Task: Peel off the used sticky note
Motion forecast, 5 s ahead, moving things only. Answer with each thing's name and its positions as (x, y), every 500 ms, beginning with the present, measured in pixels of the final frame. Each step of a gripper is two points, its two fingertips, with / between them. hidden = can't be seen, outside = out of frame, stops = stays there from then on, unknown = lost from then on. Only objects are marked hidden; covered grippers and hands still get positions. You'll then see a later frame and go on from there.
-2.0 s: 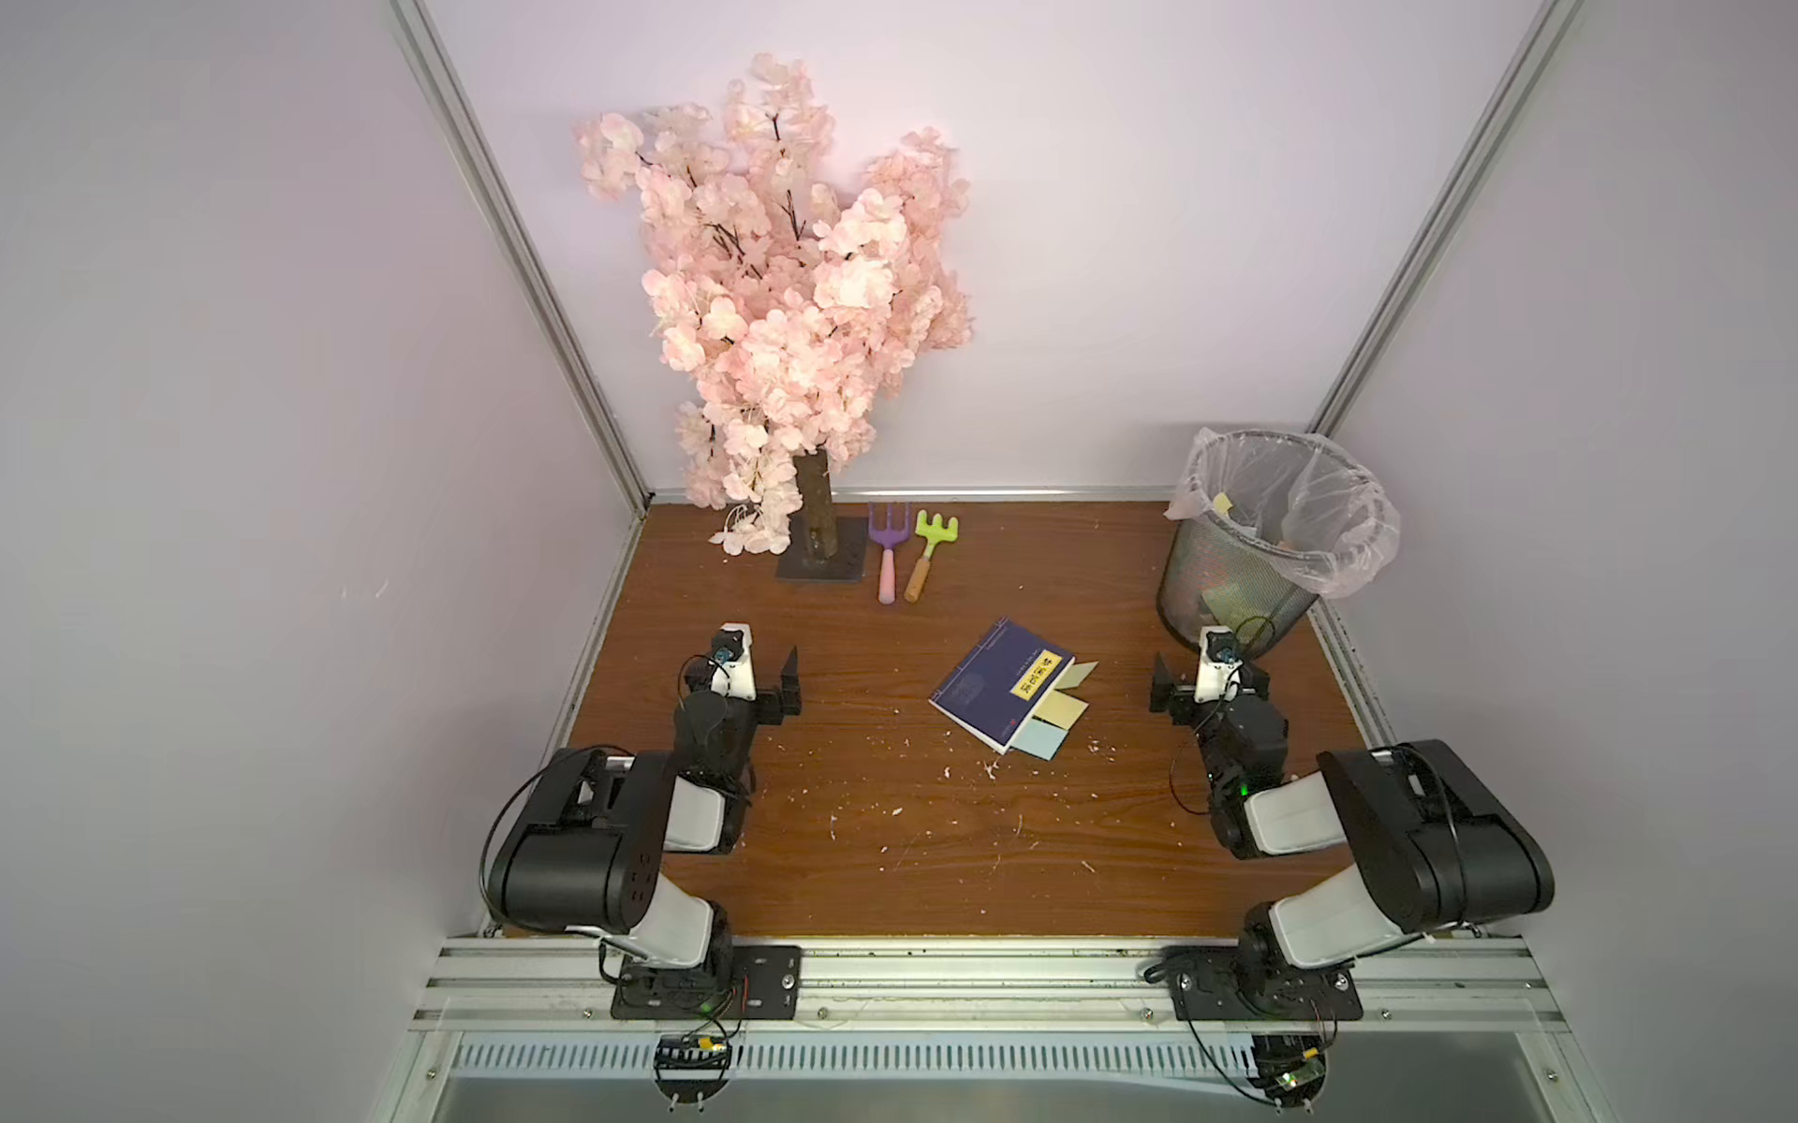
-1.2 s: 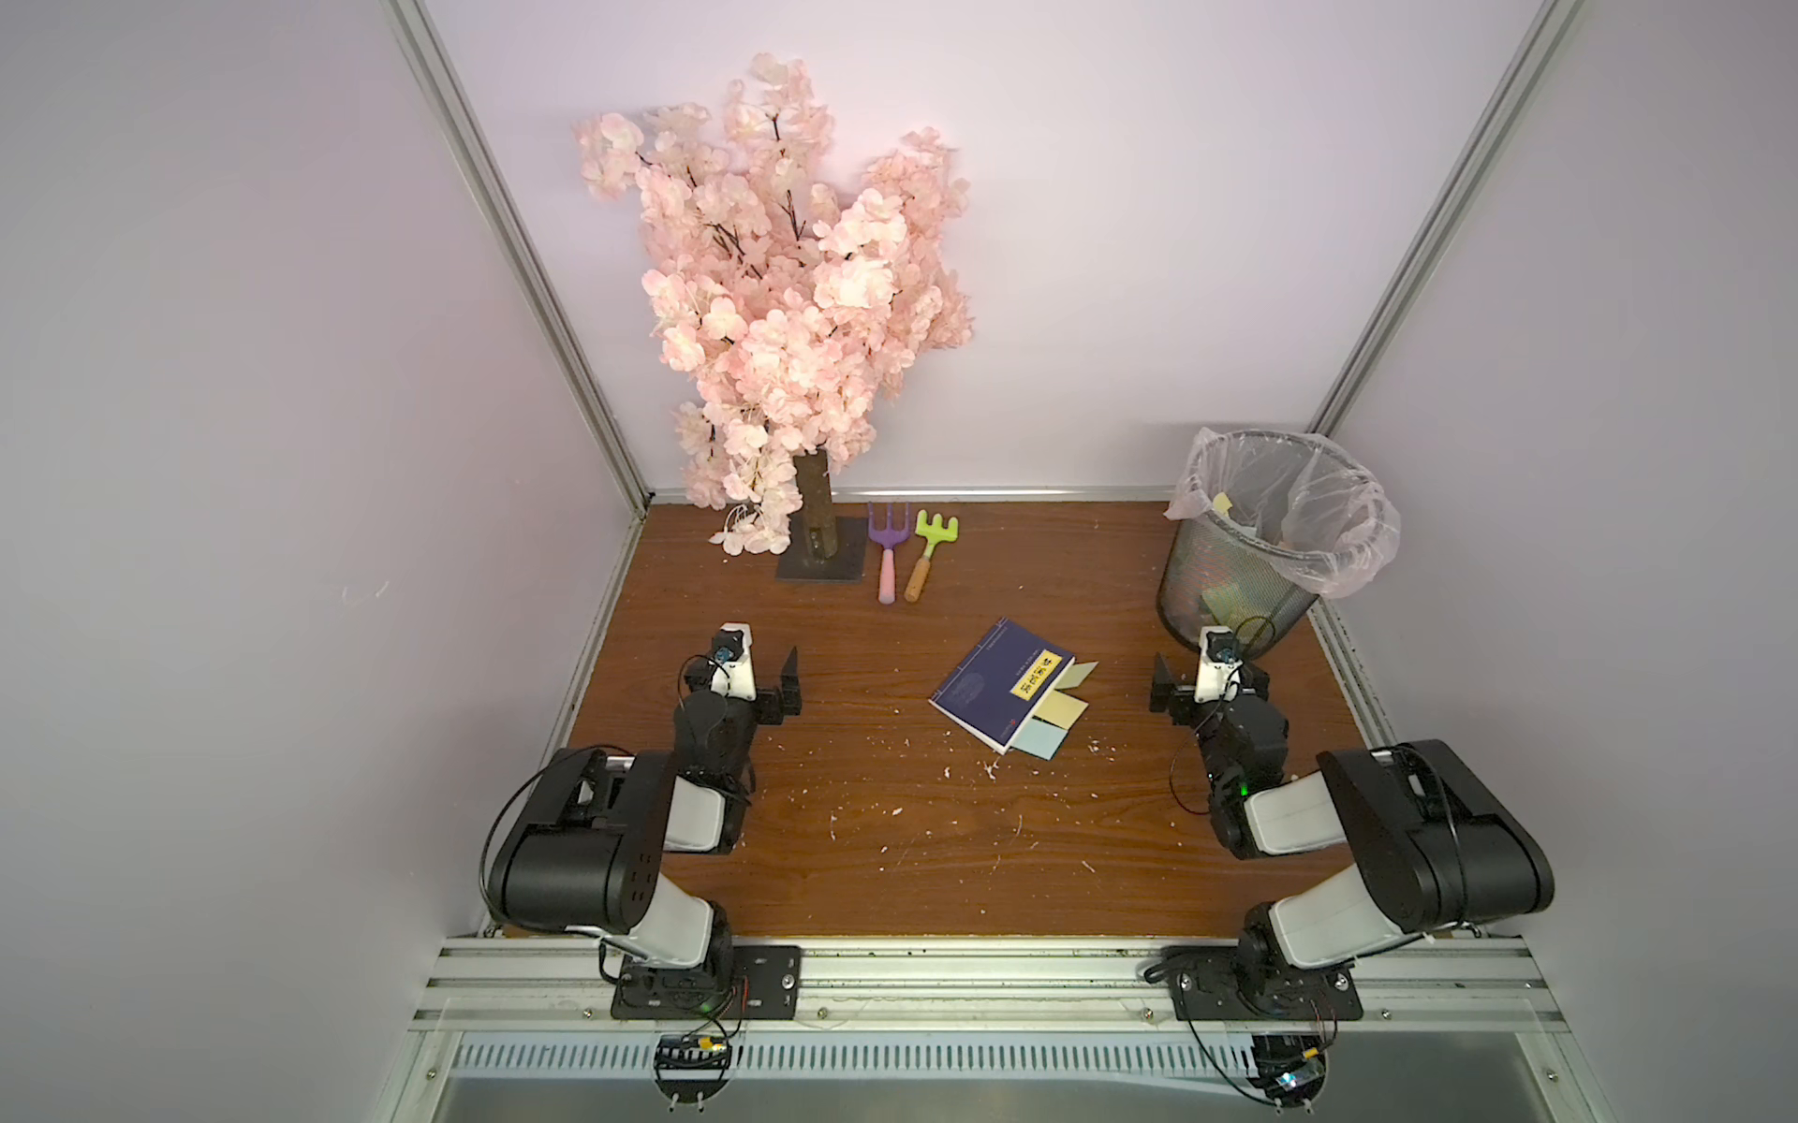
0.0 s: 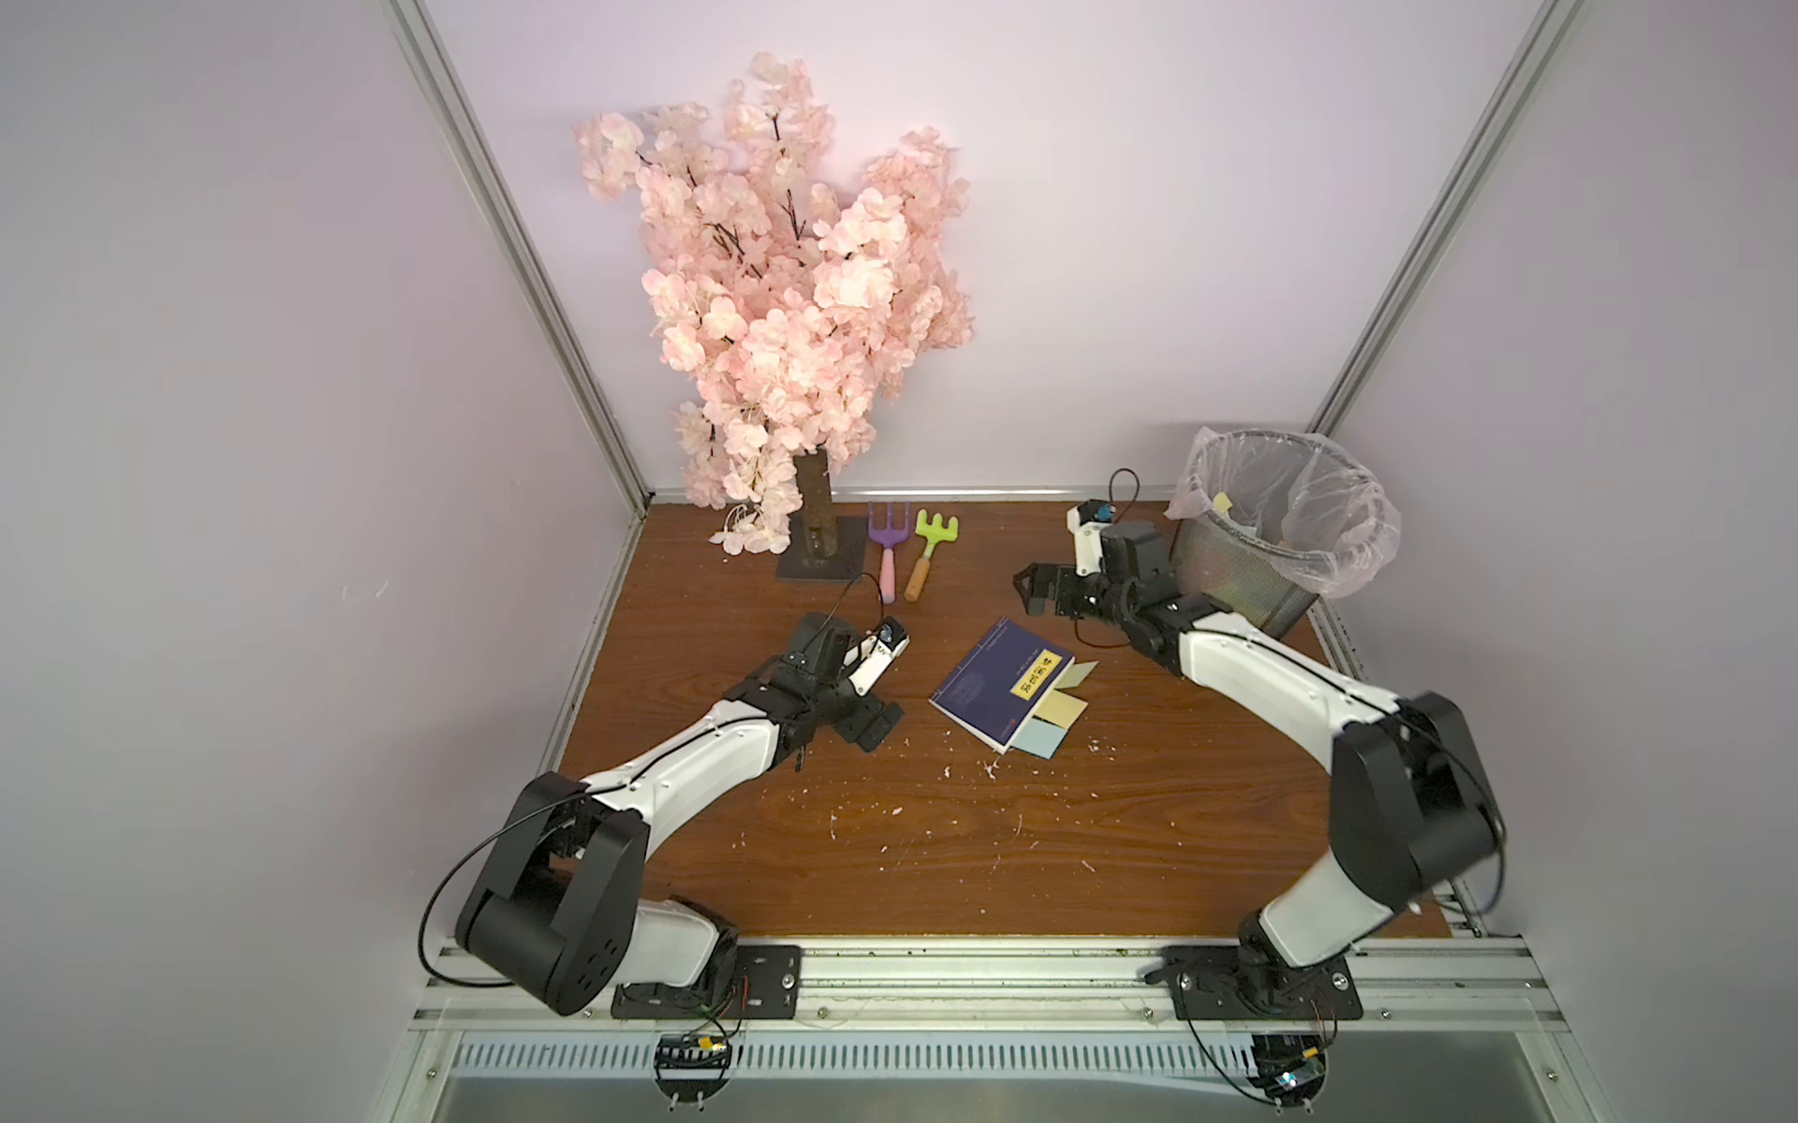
dark blue book: (1003, 685) (1003, 685) (988, 720) (983, 761) stops
green sticky note: (1073, 674) (1073, 674) (1057, 687) (1048, 719) (1048, 719) (1048, 719) hidden hidden hidden hidden hidden
yellow sticky note: (1059, 707) (1059, 707) (1053, 724) (1053, 758) stops
blue sticky note: (1037, 738) (1037, 738) (1042, 760) (1051, 800) stops
left gripper: (896, 722)/(857, 682) (882, 736)/(851, 693) (881, 743)/(852, 701) (896, 752)/(878, 711) (936, 752)/(927, 713) (954, 750)/(943, 716) stops
right gripper: (1014, 590)/(1045, 561) (972, 620)/(992, 592) (941, 654)/(960, 626) (938, 693)/(957, 662) (994, 717)/(1011, 686) (992, 711)/(1012, 683) (992, 721)/(1011, 690) (990, 719)/(1007, 691) (984, 714)/(1000, 689) (992, 719)/(1002, 700) (1000, 722)/(1005, 711)

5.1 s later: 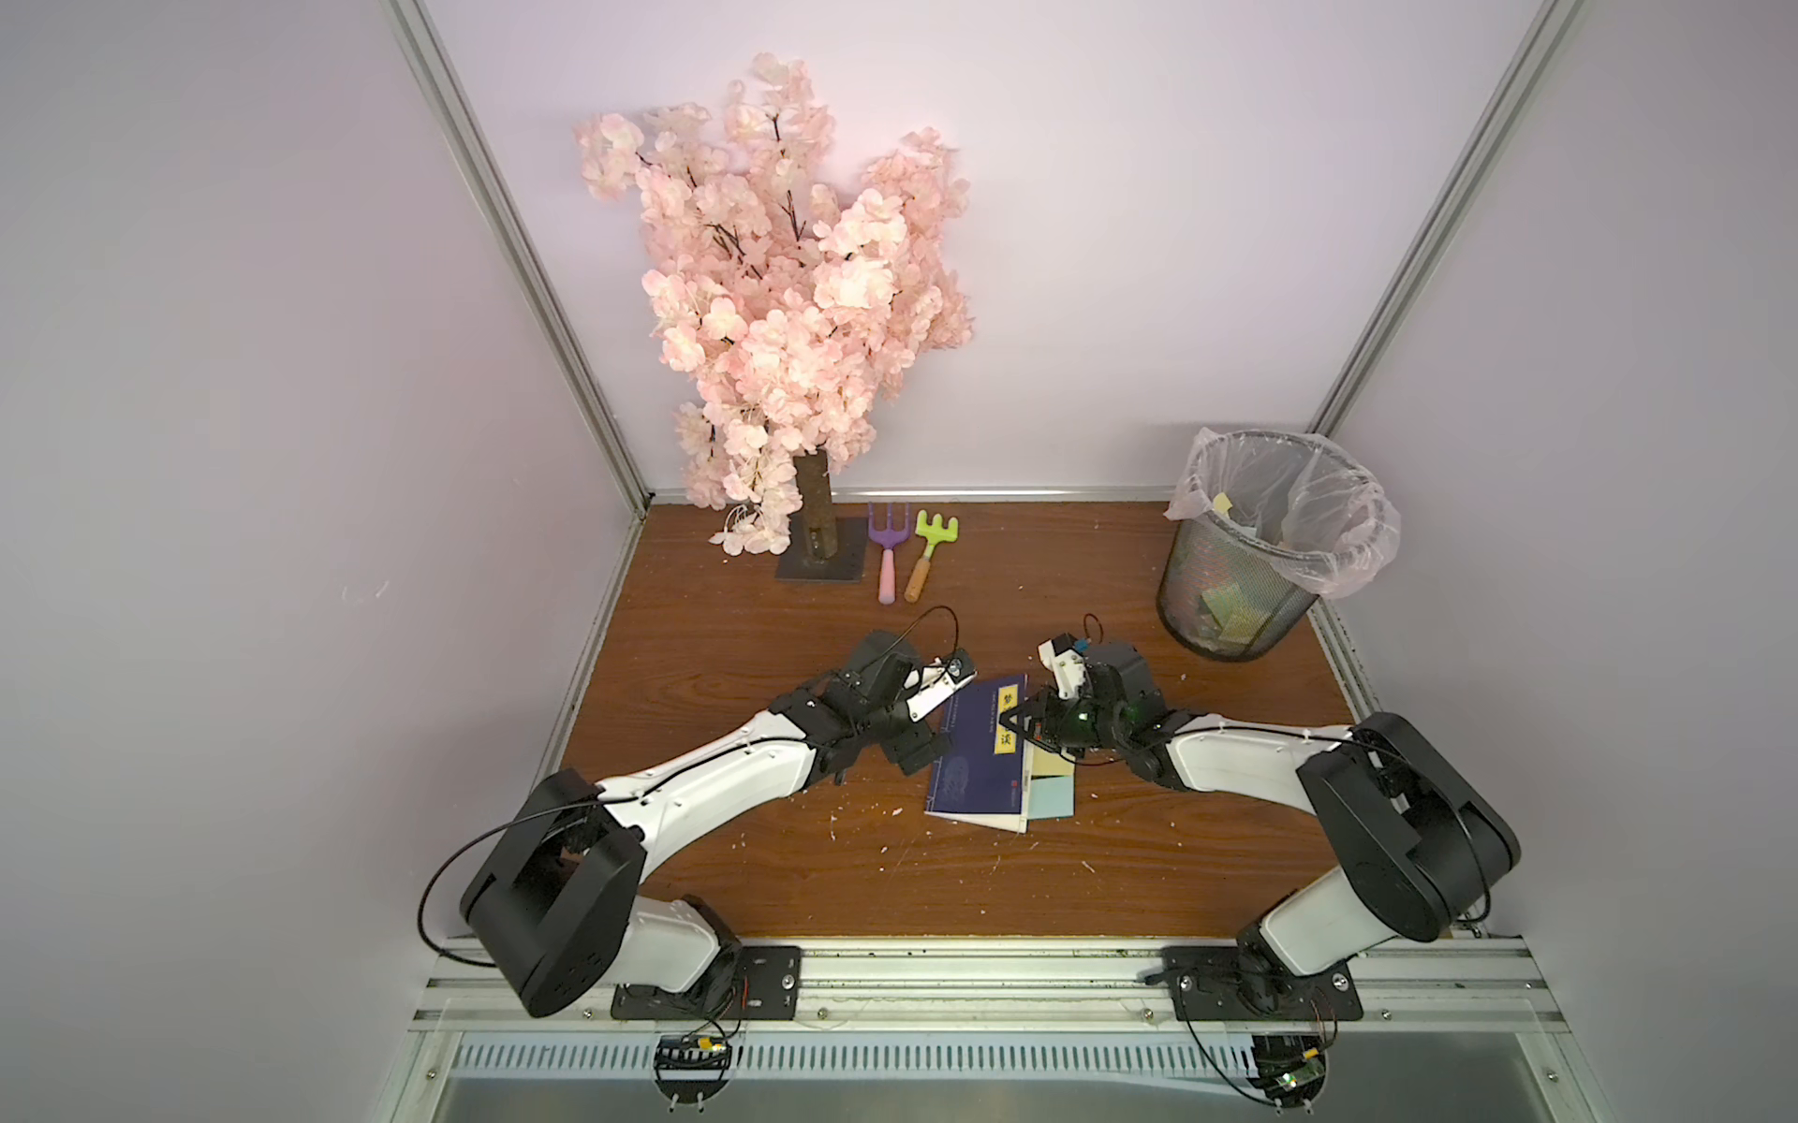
dark blue book: (980, 752) (980, 744) (978, 738) (978, 736) (977, 738) (976, 738) (976, 733) (961, 725) (948, 713) (935, 699) (935, 699)
green sticky note: hidden hidden hidden hidden hidden hidden (1043, 706) (1024, 690) (1011, 682) hidden (1014, 688)
yellow sticky note: (1051, 758) (1051, 752) (1042, 747) (1042, 747) (1042, 748) (1042, 751) (1036, 743) (1020, 733) hidden hidden (1008, 722)
blue sticky note: (1051, 797) (1045, 789) (1037, 783) (1034, 781) (1032, 785) (1029, 788) (1025, 782) (1006, 768) stops
left gripper: (944, 752)/(941, 716) (958, 828)/(966, 772) (989, 825)/(997, 769) (1006, 803)/(1007, 759) (1006, 768)/(1008, 754) (999, 755)/(998, 747) (973, 741)/(970, 733) (949, 721)/(946, 715) (922, 703)/(919, 697) (877, 682)/(874, 677) (880, 683)/(877, 677)
right gripper: (1003, 722)/(1006, 713) (1000, 705)/(1003, 696) (994, 702)/(997, 693) (994, 699)/(997, 691) (999, 701)/(1003, 690) (1012, 702)/(1023, 684) (1025, 716)/(1043, 696) (986, 733)/(995, 721) (959, 735)/(965, 726) (969, 718)/(978, 707) (1013, 679)/(1031, 660)

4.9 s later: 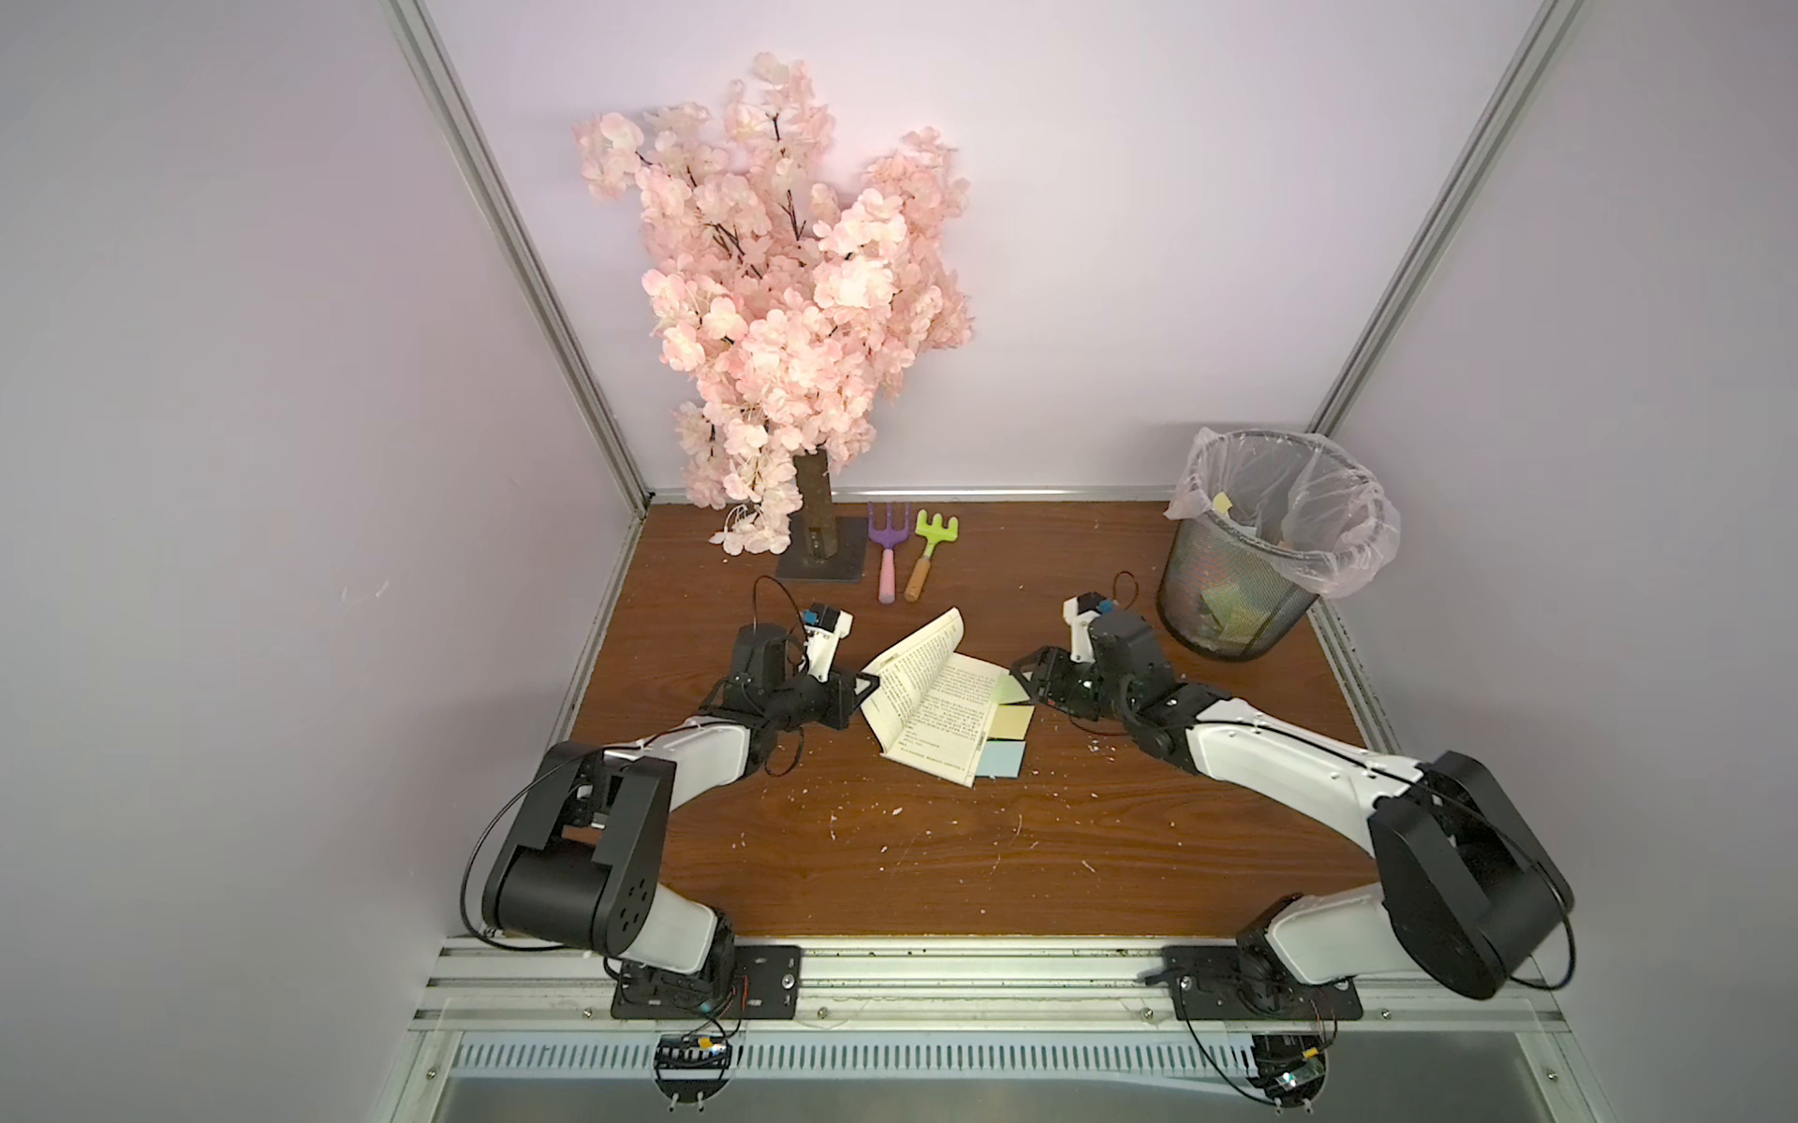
green sticky note: (1014, 688) (1014, 688) (1014, 685) (1037, 671) (1180, 460) (1253, 514) hidden hidden (1292, 550) stops
right gripper: (1011, 674)/(1031, 654) (1020, 702)/(1031, 682) (1017, 691)/(1020, 685) (1039, 674)/(1042, 668) (1180, 472)/(1186, 463) (1241, 495)/(1258, 468) (1191, 493)/(1224, 469) (1097, 543)/(1135, 523) (986, 661)/(1016, 639) (955, 698)/(982, 676) (953, 706)/(978, 684)

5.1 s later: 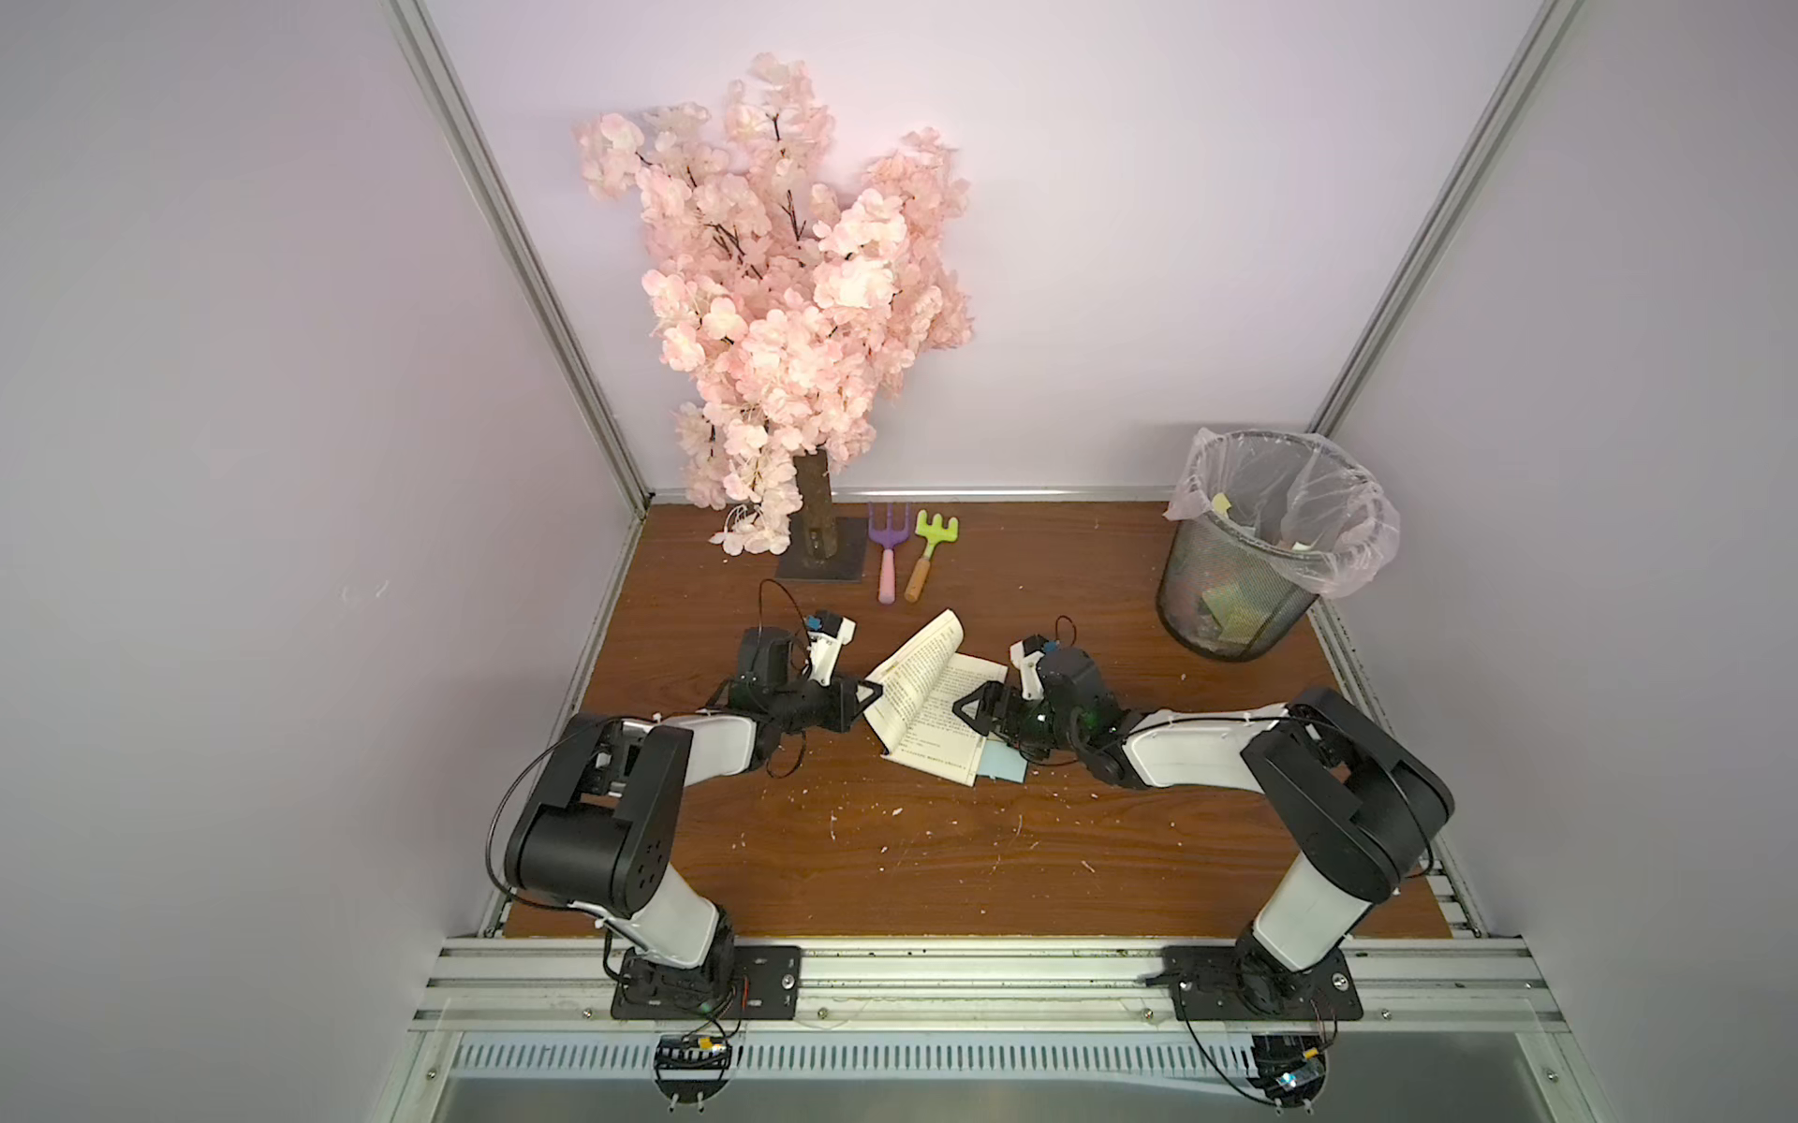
left gripper: (882, 688)/(879, 682) (885, 691)/(882, 685) (885, 691)/(882, 685) (885, 693)/(882, 688) (885, 693)/(882, 688) (885, 693)/(882, 688) (885, 693)/(882, 688) (885, 693)/(882, 688) (893, 696)/(891, 691) (913, 705)/(909, 698) (924, 728)/(909, 702)
right gripper: (952, 707)/(978, 685) (944, 702)/(972, 679) (935, 691)/(964, 671) (931, 693)/(956, 669) (935, 698)/(958, 671) (935, 707)/(955, 677) (930, 699)/(950, 671) (916, 685)/(944, 660) (916, 674)/(945, 649) (923, 657)/(948, 635) (937, 665)/(954, 644)

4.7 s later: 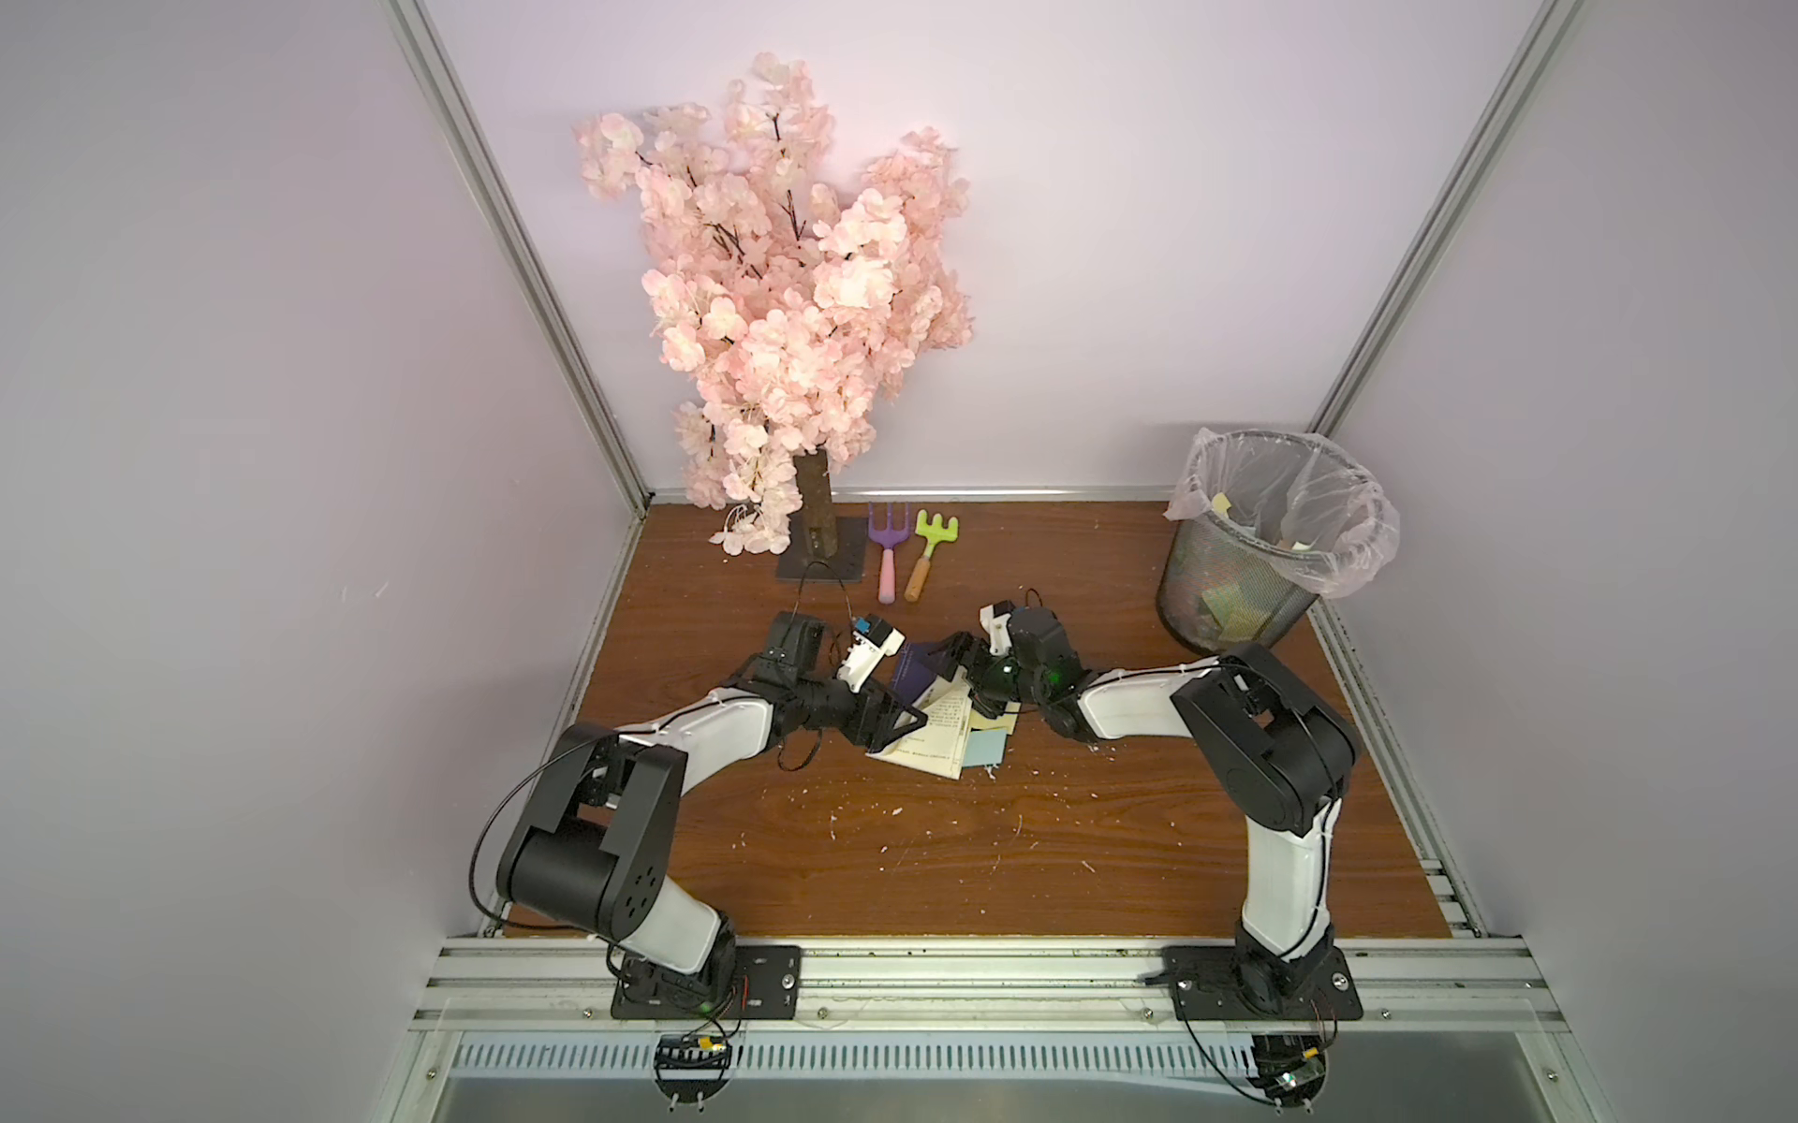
left gripper: (927, 722)/(919, 707) (921, 733)/(902, 699) (936, 756)/(921, 712) (949, 784)/(942, 733) (959, 777)/(958, 734) (962, 753)/(962, 732) (952, 735)/(952, 725) (940, 720)/(939, 712) (933, 707)/(931, 701) (908, 691)/(905, 685) (869, 677)/(866, 671)
right gripper: (935, 660)/(952, 637) (938, 668)/(955, 649) (949, 666)/(957, 655) (949, 671)/(954, 663) (947, 674)/(952, 665) (947, 674)/(952, 664) (954, 665)/(969, 649) (968, 668)/(991, 648) (968, 705)/(981, 690) (952, 714)/(960, 704) (942, 703)/(951, 694)

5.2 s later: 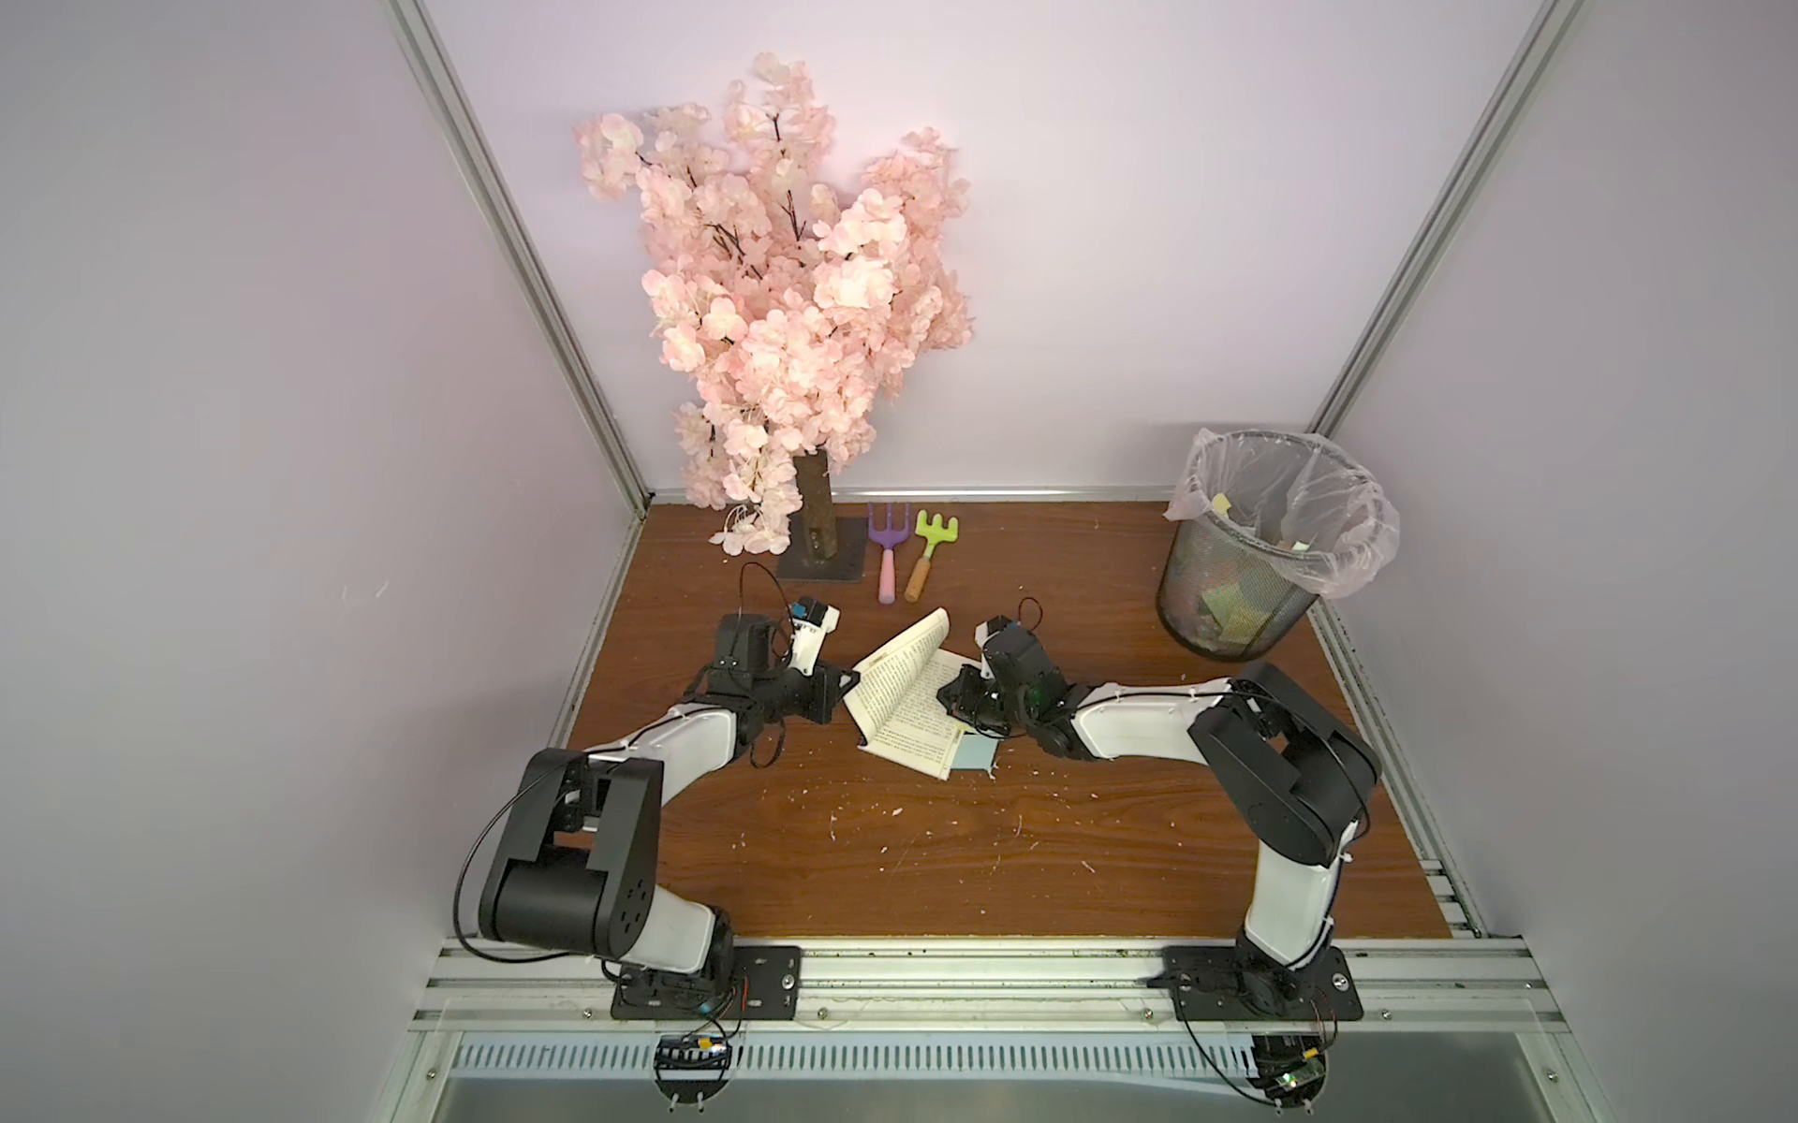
yellow sticky note: hidden (986, 722) (983, 722) (984, 717) (1000, 710) (1019, 710) (1084, 645) (1237, 533) (1290, 493) (1289, 476) (1285, 470)
right gripper: (938, 696)/(947, 688) (959, 668)/(983, 648) (987, 726)/(1004, 704) (986, 722)/(994, 712) (1000, 713)/(1003, 707) (1019, 713)/(1021, 707) (1084, 650)/(1087, 643) (1237, 540)/(1240, 532) (1275, 463)/(1300, 442) (1258, 441)/(1288, 410) (1230, 441)/(1254, 399)

